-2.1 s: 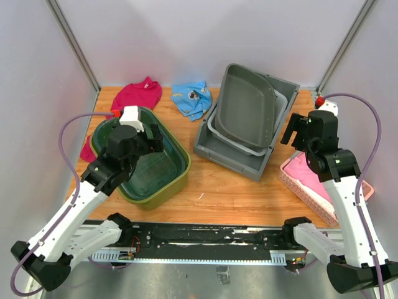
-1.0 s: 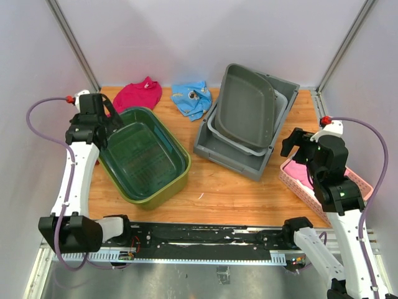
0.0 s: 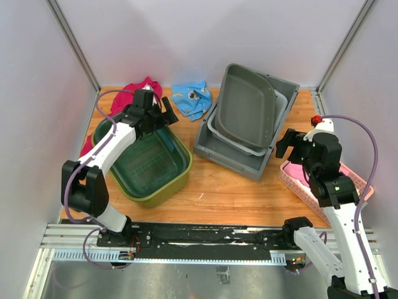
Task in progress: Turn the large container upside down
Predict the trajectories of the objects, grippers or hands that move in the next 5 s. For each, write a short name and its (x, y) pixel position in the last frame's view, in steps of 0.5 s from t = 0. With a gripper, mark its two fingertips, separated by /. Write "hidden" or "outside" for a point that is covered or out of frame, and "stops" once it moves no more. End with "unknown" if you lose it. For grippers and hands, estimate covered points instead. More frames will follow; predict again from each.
translucent teal tub: (142, 153) (155, 140) (156, 138) (156, 138) (156, 130) (158, 125) (160, 123) (160, 122) (160, 122) (160, 120) (160, 115)
olive green slotted basket: (143, 157) (156, 145) (157, 144) (157, 143) (157, 136) (158, 131) (160, 128) stops
robot's left gripper: (160, 127)/(178, 119) (175, 108)/(192, 108) (134, 97)/(154, 86) (166, 114)/(185, 106) (164, 95)/(182, 93) (187, 91)/(203, 94) (162, 75)/(183, 67) (166, 95)/(179, 79) (172, 96)/(181, 81) (178, 89)/(181, 82) (174, 78)/(179, 71)
robot's right gripper: (278, 143)/(301, 147) (278, 146)/(301, 150) (277, 146)/(299, 151) (275, 147)/(298, 151) (273, 154)/(295, 156) (271, 157)/(293, 159) (267, 158)/(288, 160) stops

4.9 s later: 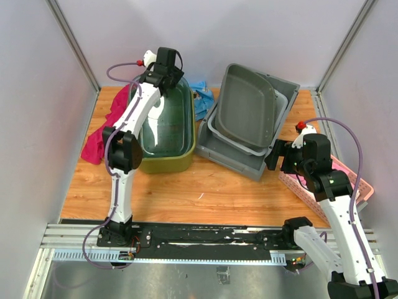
translucent teal tub: (160, 118) (156, 93) (160, 93) (163, 87) (172, 87) (180, 106) (186, 133) (188, 142) (208, 174) (208, 169) (201, 172)
olive green slotted basket: (160, 128) (155, 128) stops
robot's left gripper: (175, 80)/(179, 74) (176, 60)/(181, 56) (181, 77)/(185, 76) (175, 84)/(179, 85) (174, 91)/(177, 92) (169, 116)/(170, 118) (169, 140)/(167, 142) (170, 143)/(168, 143) (196, 164)/(195, 163) (195, 167)/(193, 166) (165, 167)/(162, 165)
robot's right gripper: (266, 159)/(286, 161) (266, 158)/(286, 160) (265, 156)/(284, 159) (253, 144)/(268, 145) (250, 143)/(263, 143) (250, 154)/(264, 156) (259, 157)/(275, 160) (264, 161)/(281, 166) (266, 163)/(282, 168) (256, 169)/(267, 177) (254, 171)/(263, 180)

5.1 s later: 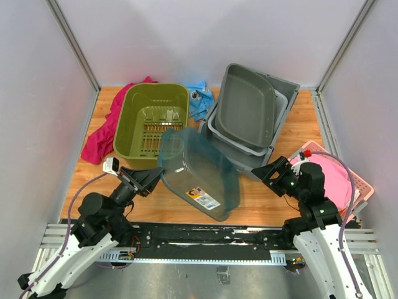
translucent teal tub: (199, 173) (221, 194) (214, 201) (214, 201) (214, 201) (214, 201) (215, 204) stops
olive green slotted basket: (152, 127) (152, 127) (152, 127) (152, 127) (156, 122) (173, 107) (183, 116) (181, 114) (168, 117) (165, 118) (165, 125)
robot's left gripper: (165, 170)/(164, 168) (173, 194)/(177, 188) (150, 179)/(167, 169) (167, 130)/(191, 131) (184, 133)/(185, 133) (177, 97)/(178, 96) (177, 109)/(177, 109) (164, 109)/(164, 108) (142, 116)/(140, 112) (128, 130)/(134, 115) (108, 134)/(122, 122)
robot's right gripper: (253, 170)/(263, 180) (252, 170)/(262, 181) (254, 172)/(267, 181) (263, 168)/(279, 176) (265, 160)/(282, 168) (263, 155)/(281, 163) (264, 155)/(281, 163) (264, 155)/(281, 162) (264, 155)/(281, 162) (263, 155)/(280, 162) (261, 155)/(277, 162)

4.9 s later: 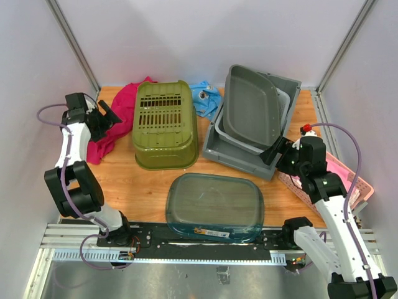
olive green slotted basket: (165, 125) (165, 125) (165, 125) (165, 125) (165, 125) (164, 125) (159, 127) (154, 128) (149, 131) (141, 139) (131, 149)
magenta cloth: (118, 119) (119, 116) (121, 110) (120, 107) (117, 108) (117, 108) (115, 108) (113, 108) (111, 109) (109, 112) (107, 115)
robot's left gripper: (107, 135)/(122, 121) (113, 143)/(124, 136) (116, 122)/(125, 115) (113, 101)/(128, 92) (140, 78)/(163, 73) (177, 126)/(197, 129) (161, 137)/(178, 137) (154, 126)/(175, 124) (165, 86)/(187, 85) (165, 86)/(184, 84) (157, 110)/(176, 108)

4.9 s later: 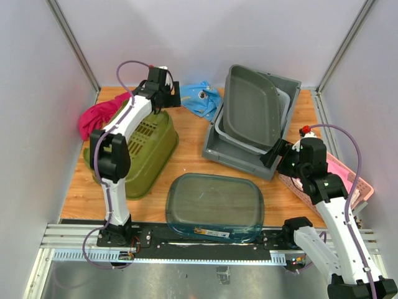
olive green slotted basket: (132, 149) (126, 152) (119, 147) (109, 140) (103, 138) (103, 138) (104, 138) (108, 134) (119, 120) (121, 110) (120, 107)
magenta cloth: (107, 115) (110, 114) (109, 111) (107, 107) (108, 105) (109, 104) (109, 104) (109, 102) (102, 107) (99, 108) (98, 108)
robot's left gripper: (159, 105)/(178, 103) (155, 114)/(176, 114) (159, 132)/(171, 132) (147, 96)/(164, 92) (139, 113)/(162, 107) (95, 174)/(114, 155) (84, 181)/(97, 159) (103, 167)/(117, 149) (130, 153)/(144, 141) (132, 134)/(147, 123) (138, 123)/(157, 116)
robot's right gripper: (262, 158)/(279, 164) (260, 158)/(276, 165) (259, 159)/(275, 165) (262, 160)/(279, 166) (261, 159)/(278, 165) (255, 156)/(271, 161) (255, 157)/(272, 162) (255, 158)/(272, 163) (256, 158)/(272, 162) (258, 160)/(275, 165) (258, 160)/(276, 165)

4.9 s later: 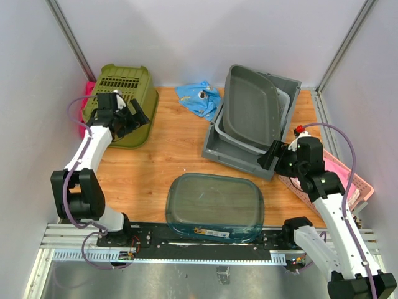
translucent teal tub: (215, 207) (215, 207) (215, 207) (215, 207) (215, 207) (215, 207) (195, 204) (167, 196) (141, 194) (115, 193) (108, 193)
robot's left gripper: (133, 130)/(150, 121) (150, 108)/(170, 105) (162, 102)/(181, 101) (148, 92)/(167, 88) (172, 100)/(194, 101) (152, 127)/(175, 125) (152, 121)/(175, 118) (150, 118)/(174, 115) (148, 118)/(172, 115) (147, 118)/(171, 114) (145, 115)/(170, 111)
robot's right gripper: (259, 160)/(276, 165) (258, 160)/(275, 166) (259, 157)/(277, 163) (260, 157)/(277, 163) (261, 160)/(278, 166) (249, 194)/(263, 201) (230, 200)/(241, 206) (196, 183)/(209, 186) (169, 184)/(181, 186) (142, 184)/(152, 187) (144, 182)/(154, 184)

